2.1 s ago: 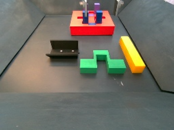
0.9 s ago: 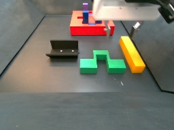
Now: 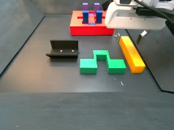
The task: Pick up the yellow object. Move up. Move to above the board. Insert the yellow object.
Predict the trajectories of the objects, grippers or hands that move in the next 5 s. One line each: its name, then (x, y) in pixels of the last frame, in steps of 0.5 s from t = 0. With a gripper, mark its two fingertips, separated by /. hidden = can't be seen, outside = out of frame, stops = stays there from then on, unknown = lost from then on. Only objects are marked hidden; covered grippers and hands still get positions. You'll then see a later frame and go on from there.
yellow rectangular bar: (132, 54) (132, 54) (132, 54) (132, 54) (132, 54) (132, 53) (131, 52) (131, 52) (141, 33) (151, 8) hidden
gripper: (117, 43)/(137, 43) (118, 46)/(138, 46) (119, 50)/(138, 50) (120, 51)/(139, 50) (126, 51)/(134, 51) (126, 51)/(134, 50) (125, 50)/(133, 50) (125, 50)/(133, 49) (129, 37)/(138, 37) outside outside

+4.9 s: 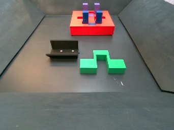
yellow rectangular bar: hidden hidden hidden hidden hidden hidden (89, 1) (90, 5) (91, 5) (92, 6) (92, 6)
gripper: outside outside outside outside outside outside outside (86, 3)/(93, 3) (87, 2)/(94, 2) (88, 3)/(95, 3) (88, 3)/(95, 3)

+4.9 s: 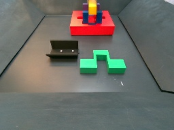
yellow rectangular bar: (92, 6) (92, 7) (92, 8) (91, 11) (91, 13) (92, 15) stops
gripper: (88, 3)/(95, 3) (88, 4)/(95, 3) (88, 6)/(95, 6) (86, 9)/(93, 9) (87, 11)/(94, 11) (88, 14)/(94, 13) stops

